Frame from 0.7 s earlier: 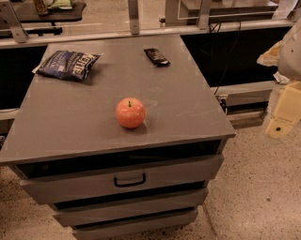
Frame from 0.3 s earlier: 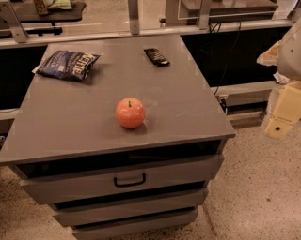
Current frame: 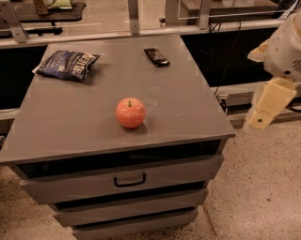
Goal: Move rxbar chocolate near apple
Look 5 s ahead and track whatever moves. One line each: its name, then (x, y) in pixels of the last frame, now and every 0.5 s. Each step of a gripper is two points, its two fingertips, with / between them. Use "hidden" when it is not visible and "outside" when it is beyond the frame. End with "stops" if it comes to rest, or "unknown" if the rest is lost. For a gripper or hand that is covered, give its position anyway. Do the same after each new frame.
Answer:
robot gripper with yellow fingers: (249, 130)/(248, 56) (212, 108)/(223, 45) (194, 91)/(210, 34) (188, 88)/(207, 33) (168, 80)/(193, 31) (144, 74)/(171, 36) (138, 70)/(165, 39) (142, 68)/(168, 41) (146, 65)/(170, 43) (151, 63)/(161, 54) (156, 62)/(158, 56)

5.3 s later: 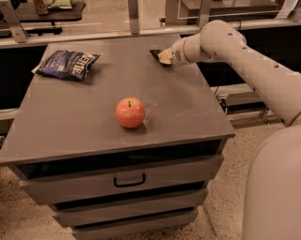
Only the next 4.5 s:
black RXBAR chocolate bar: (162, 58) (160, 57) (156, 66) (153, 79) (154, 90) (156, 99) (159, 103) (160, 107) stops
robot gripper with yellow fingers: (160, 60)/(159, 55) (161, 56)/(159, 51) (158, 64)/(157, 59) (157, 77)/(156, 72) (157, 89)/(156, 84) (158, 98)/(157, 93) (160, 104)/(159, 99) (173, 118)/(161, 83) (190, 119)/(177, 62) (202, 104)/(198, 48)

